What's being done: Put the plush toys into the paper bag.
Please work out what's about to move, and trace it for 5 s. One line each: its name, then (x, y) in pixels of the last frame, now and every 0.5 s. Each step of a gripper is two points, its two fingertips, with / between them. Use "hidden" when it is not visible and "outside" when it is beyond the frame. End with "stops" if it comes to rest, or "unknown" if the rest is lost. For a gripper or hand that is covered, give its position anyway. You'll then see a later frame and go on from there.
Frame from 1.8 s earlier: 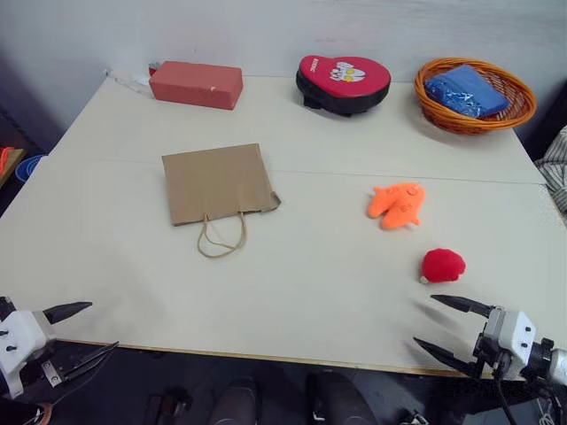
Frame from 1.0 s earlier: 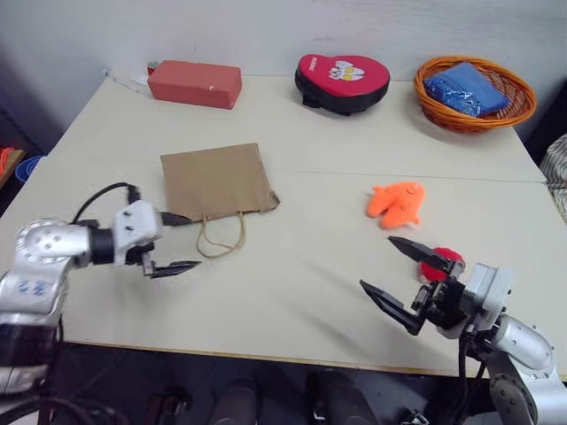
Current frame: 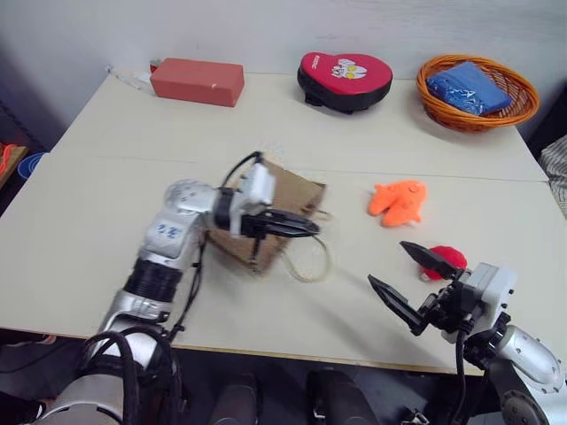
brown paper bag: (264, 216) (289, 233) (296, 237) (293, 232) (288, 229) (289, 233) (293, 239) (297, 246) (300, 242) (297, 238) (295, 237)
orange plush toy: (398, 205) (398, 205) (398, 205) (398, 205) (398, 205) (398, 205) (398, 205) (398, 205) (402, 199) (384, 224) (347, 244)
left gripper: (319, 228)/(319, 232) (340, 221)/(340, 226) (346, 199)/(346, 203) (341, 166)/(341, 171) (322, 136)/(322, 141) (315, 141)/(315, 145) (324, 167)/(324, 171) (333, 193)/(333, 197) (332, 186)/(332, 190) (331, 182)/(331, 186) (332, 179)/(332, 184)
right gripper: (400, 242)/(368, 275) (351, 249)/(341, 261) (322, 249)/(320, 252) (305, 242)/(304, 247) (299, 240)/(297, 245) (333, 233)/(325, 238) (390, 220)/(372, 226) (447, 207)/(418, 214) (409, 192)/(402, 197) (381, 217)/(380, 221) (341, 237)/(340, 240)

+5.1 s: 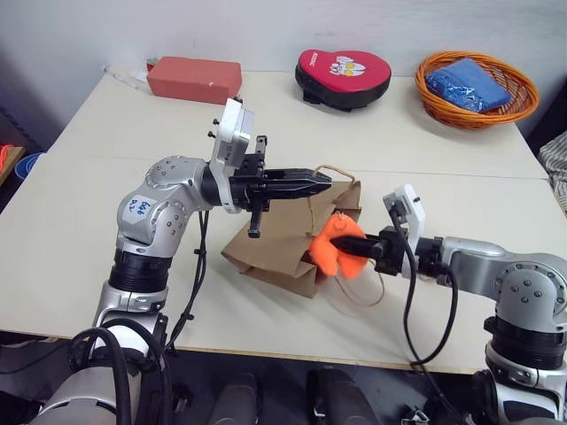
brown paper bag: (295, 237) (284, 232) (290, 235) (300, 238) (289, 241) (298, 239) (300, 238) (298, 238) (295, 237) (275, 232) (258, 221)
orange plush toy: (338, 246) (307, 239) (311, 244) (317, 244) (306, 245) (315, 245) (316, 244) (314, 244) (313, 243) (286, 236) (271, 227)
red plush toy: (442, 266) hidden (442, 266) (451, 268) (439, 260) (443, 263) (435, 260) (422, 255) (388, 234) (313, 238) (274, 227)
left gripper: (332, 179)/(332, 183) (340, 178)/(340, 183) (339, 175)/(339, 180) (331, 177)/(331, 182) (334, 179)/(334, 184) (337, 179)/(337, 183) (335, 178)/(335, 182) (333, 177)/(333, 181) (330, 176)/(330, 181) (325, 168)/(325, 172) (324, 164)/(324, 169)
right gripper: (331, 239)/(330, 243) (300, 229)/(300, 234) (324, 220)/(312, 234) (456, 232)/(430, 255) (534, 272)/(498, 299) (463, 257)/(447, 276) (434, 251)/(427, 264) (423, 251)/(420, 261) (392, 234)/(392, 241) (320, 233)/(320, 243) (277, 223)/(276, 232)

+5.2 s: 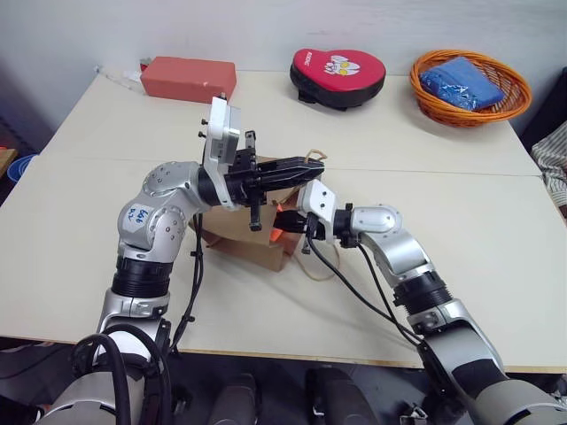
brown paper bag: (252, 215) (257, 215) (265, 216) (272, 218) (271, 218) (281, 206) (313, 188) (302, 189) (292, 191) (288, 190) (286, 187)
orange plush toy: (269, 223) (272, 224) (277, 225) (280, 227) (279, 226) (289, 215) (316, 197) (307, 196) (297, 195) (292, 192) (287, 187)
red plush toy: (268, 219) hidden hidden (280, 223) (278, 222) (283, 212) (299, 200) (289, 200) (280, 201) hidden hidden
left gripper: (324, 164)/(324, 168) (319, 160)/(319, 165) (313, 158)/(313, 162) (309, 156)/(309, 160) (310, 155)/(310, 160) (302, 146)/(302, 150) (274, 113)/(275, 119) (248, 150)/(262, 169) (223, 186)/(250, 218) (241, 197)/(269, 223) (253, 196)/(275, 213)
right gripper: (267, 217)/(267, 223) (298, 230)/(298, 236) (337, 250)/(337, 254) (360, 267)/(360, 269) (332, 261)/(332, 264) (355, 205)/(355, 208) (369, 138)/(369, 142) (361, 176)/(361, 179) (353, 213)/(353, 217) (314, 226)/(314, 230) (291, 227)/(291, 230)

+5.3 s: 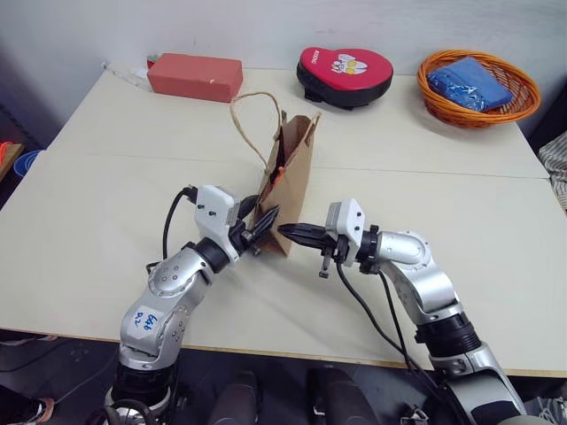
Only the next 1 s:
brown paper bag: (285, 185) (275, 223) (300, 240)
left gripper: (260, 196)/(279, 206) (235, 222)/(237, 226) (254, 225)/(254, 228)
right gripper: (277, 228)/(277, 230) (340, 230)/(340, 232) (405, 234)/(405, 238)

